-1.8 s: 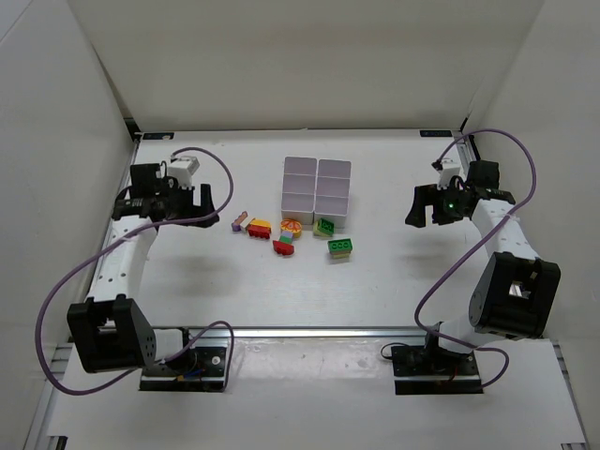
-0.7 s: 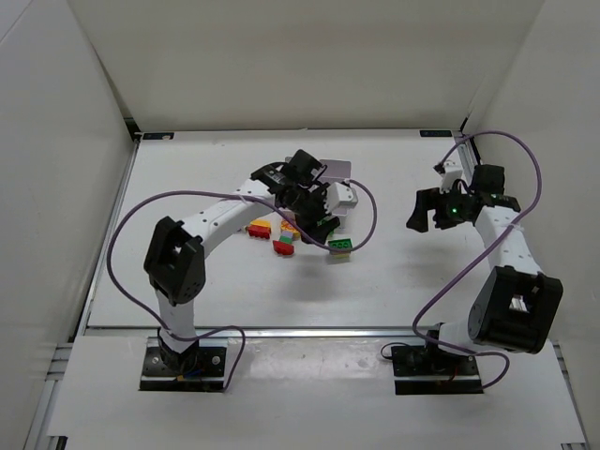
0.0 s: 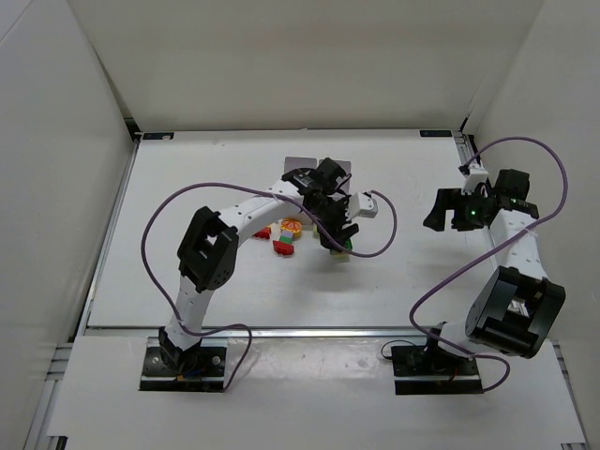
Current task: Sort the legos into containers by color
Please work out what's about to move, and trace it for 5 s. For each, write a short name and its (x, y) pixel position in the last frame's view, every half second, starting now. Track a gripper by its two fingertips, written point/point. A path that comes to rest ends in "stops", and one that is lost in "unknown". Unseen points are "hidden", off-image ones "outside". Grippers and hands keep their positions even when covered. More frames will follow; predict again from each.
dark green lego plate: (340, 246) hidden hidden hidden hidden (340, 246) (340, 246) (340, 246) (340, 246) (340, 246) (331, 212)
purple lego with orange pattern: (340, 252) hidden hidden hidden hidden (340, 252) (340, 252) (340, 252) (340, 252) (340, 252) (333, 218)
lime green lego brick: (340, 255) (340, 255) (340, 255) (340, 255) (340, 255) (340, 255) (340, 255) (340, 255) (340, 255) (340, 255) (335, 222)

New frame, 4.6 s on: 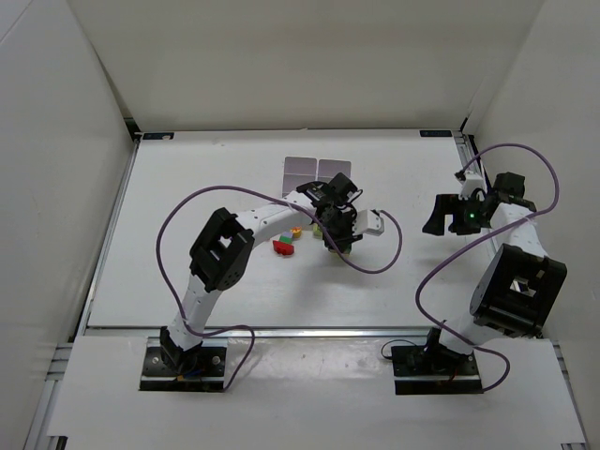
dark green lego plate: (340, 246) (329, 205) (321, 198) (316, 188) (318, 184) (320, 185) (321, 186) (321, 184) (310, 176) (282, 162) (262, 153)
purple lego with orange pattern: (340, 252) (331, 211) (325, 202) (320, 192) (322, 188) (323, 188) (323, 189) (324, 188) (314, 180) (286, 166) (266, 157)
lime green lego brick: (340, 255) (334, 214) (331, 206) (327, 197) (328, 193) (330, 194) (331, 195) (332, 194) (334, 201) hidden hidden
robot's left gripper: (343, 244)/(343, 251) (338, 216)/(342, 222) (325, 195)/(326, 196) (319, 186)/(318, 187) (322, 184)/(322, 185) (325, 184)/(324, 185) (326, 186)/(325, 186) (327, 181)/(327, 183) (315, 174)/(315, 175) (287, 159)/(290, 159) (264, 152)/(269, 153)
robot's right gripper: (424, 229)/(448, 228) (419, 221)/(438, 220) (385, 198)/(390, 197) (360, 195)/(360, 189) (350, 188)/(348, 184) (336, 189)/(334, 184) (329, 191)/(327, 187) (329, 192)/(328, 190) (332, 206)/(332, 203) (331, 211)/(334, 207) (325, 206)/(331, 200)

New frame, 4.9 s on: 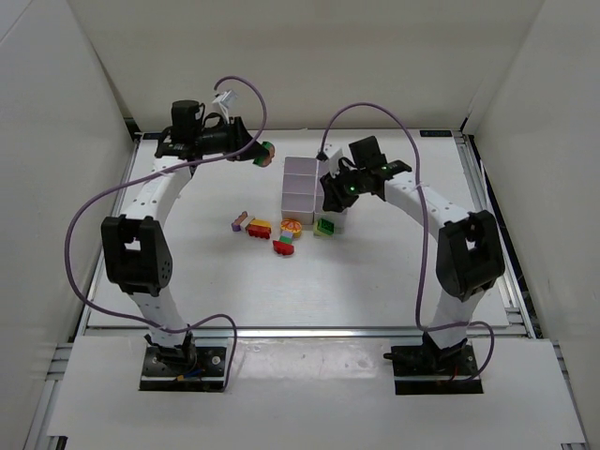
dark green lego plate: (262, 153) (262, 156) (265, 159) (281, 164) (286, 168) (289, 173) (292, 176) (289, 173) (281, 167) (267, 165) (253, 164)
purple lego with orange pattern: (266, 157) (266, 159) (269, 162) (285, 167) (290, 171) (292, 176) (295, 180) (296, 187) (306, 195) (323, 199) (331, 197)
robot's left gripper: (265, 152)/(270, 152) (264, 154)/(268, 155) (265, 157)/(270, 157) (289, 166)/(291, 166) (291, 166)/(291, 167) (294, 173)/(293, 173) (300, 176)/(298, 177) (299, 176)/(297, 177) (286, 162)/(285, 162) (269, 164)/(271, 163) (252, 162)/(257, 162)
robot's right gripper: (324, 208)/(330, 202) (329, 204)/(336, 198) (327, 204)/(338, 194) (307, 197)/(315, 184) (302, 196)/(305, 184) (300, 186)/(301, 175) (296, 182)/(297, 174) (296, 182)/(297, 176) (304, 201)/(303, 195) (322, 211)/(326, 205) (334, 193)/(341, 189)

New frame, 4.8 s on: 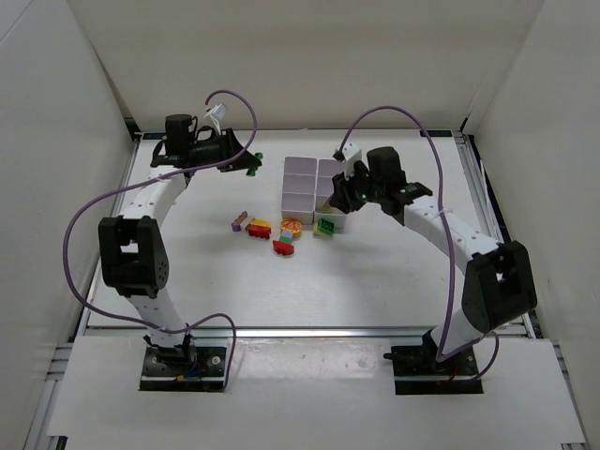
dark green lego plate: (254, 164) (250, 163) (247, 162) (248, 161) (285, 161) (310, 162) (324, 164) (333, 163) (340, 163) stops
purple lego with orange pattern: (330, 202) (333, 191) (334, 182) hidden hidden hidden hidden hidden hidden hidden hidden
robot's left gripper: (257, 163)/(261, 163) (250, 164)/(256, 164) (249, 161)/(255, 161) (249, 160)/(255, 160) (288, 160)/(294, 163) (319, 162)/(324, 166) (327, 162)/(332, 166) (336, 161)/(342, 167) (331, 162)/(337, 168) (329, 158)/(341, 171) (330, 152)/(343, 165)
robot's right gripper: (330, 202)/(337, 196) (333, 182)/(342, 179) (335, 181)/(344, 179) (328, 184)/(348, 178) (342, 177)/(366, 170) (414, 166)/(440, 168) (415, 171)/(441, 173) (415, 174)/(440, 177) (412, 176)/(436, 179) (408, 178)/(432, 181) (406, 180)/(430, 182)

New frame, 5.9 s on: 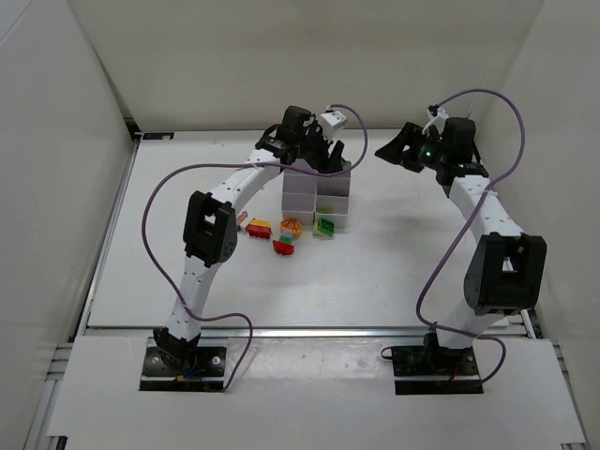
robot's left gripper: (330, 156)/(343, 170) (329, 146)/(345, 164) (327, 148)/(343, 167) (327, 145)/(342, 165) (328, 140)/(343, 161) (329, 135)/(344, 157) (294, 131)/(317, 146) (223, 153)/(244, 158) (212, 219)/(228, 224) (221, 221)/(233, 228) (232, 220)/(243, 228)
robot's right gripper: (377, 152)/(391, 158) (368, 153)/(384, 158) (352, 148)/(372, 152) (346, 154)/(368, 156) (344, 153)/(366, 156) (343, 151)/(365, 153) (369, 171)/(394, 169) (340, 240)/(349, 219) (344, 240)/(354, 217) (348, 235)/(359, 213) (351, 229)/(363, 208)

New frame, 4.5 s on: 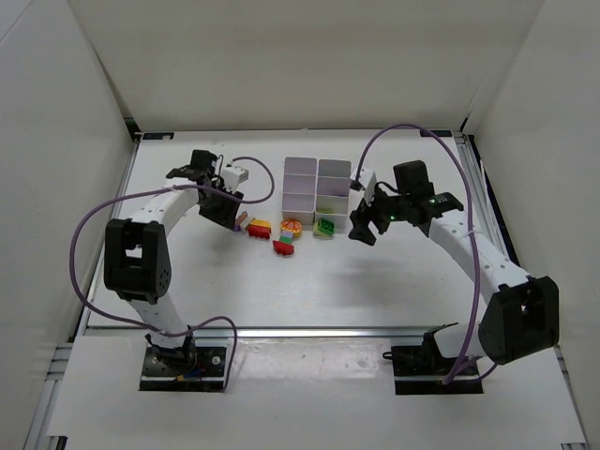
purple, brown and white lego stack: (242, 222) (242, 222) (242, 222) (242, 222) (244, 220) (242, 213) (238, 203) (240, 192) (247, 188) (253, 185) (254, 184)
robot's left gripper: (221, 221)/(233, 228) (232, 220)/(243, 228) (231, 221)/(242, 229) (229, 223)/(239, 229) (234, 222)/(241, 226) (235, 226)/(240, 228) (226, 205)/(231, 208) (228, 202)/(234, 205) (237, 192)/(242, 195) (243, 189)/(248, 192) (244, 189)/(250, 191)
robot's right gripper: (348, 235)/(359, 213) (351, 229)/(363, 208) (353, 227)/(366, 207) (353, 227)/(366, 206) (353, 226)/(366, 206) (350, 224)/(363, 206) (321, 190)/(336, 187) (284, 179)/(299, 183) (264, 174)/(278, 178) (255, 178)/(270, 181) (252, 178)/(263, 180)

